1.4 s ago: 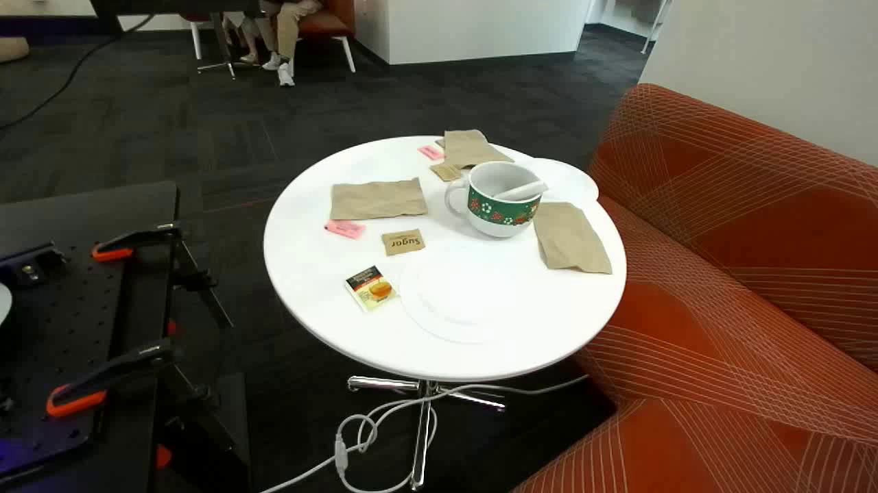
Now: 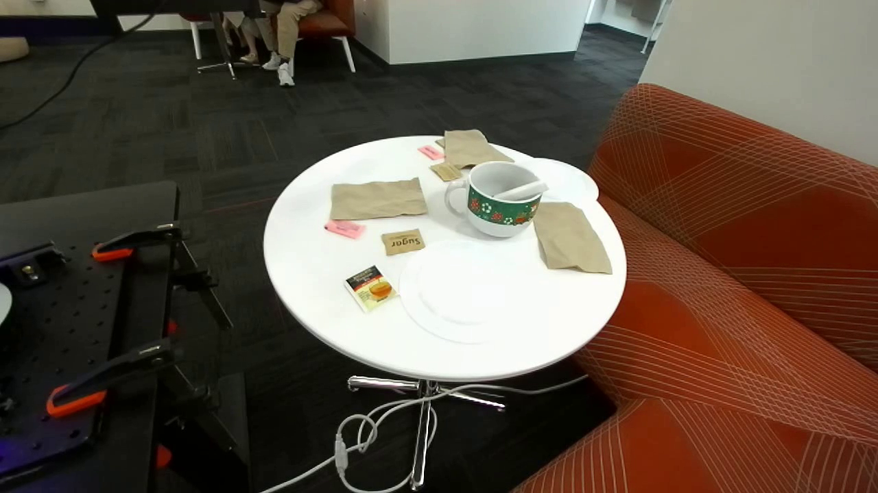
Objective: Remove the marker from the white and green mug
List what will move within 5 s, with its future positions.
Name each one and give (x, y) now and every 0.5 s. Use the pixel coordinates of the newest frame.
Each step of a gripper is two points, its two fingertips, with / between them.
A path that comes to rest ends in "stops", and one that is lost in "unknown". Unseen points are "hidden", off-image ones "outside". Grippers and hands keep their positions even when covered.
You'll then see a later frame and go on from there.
white marker with black cap: (510, 196) (510, 196) (510, 196) (510, 196) (510, 196) (510, 196) (510, 196) (510, 196) (511, 196) (516, 192) (524, 170)
gripper: outside (478, 48)/(484, 16) (500, 102)/(515, 72) (492, 142)/(508, 115) (483, 161)/(496, 141) (488, 173)/(501, 153) (496, 184)/(507, 167) (506, 194)/(516, 176) (516, 207)/(525, 190) (524, 201)/(527, 196) (532, 180)/(535, 175)

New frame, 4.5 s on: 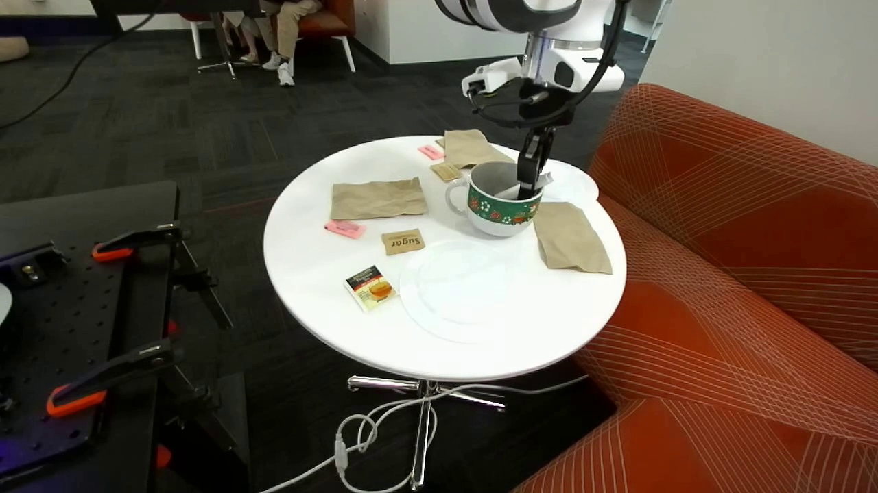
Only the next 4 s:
white marker with black cap: (516, 192) (525, 169) (513, 115) (473, 87) (434, 108) (395, 128) (366, 143) (355, 155) (353, 175)
gripper: (524, 200)/(527, 195) (533, 177)/(536, 172) (531, 121)/(534, 116) (468, 82)/(472, 77) (397, 94)/(399, 88) (387, 127)/(388, 121) (377, 154)/(378, 148) (363, 155)/(363, 150) (364, 157)/(364, 141)

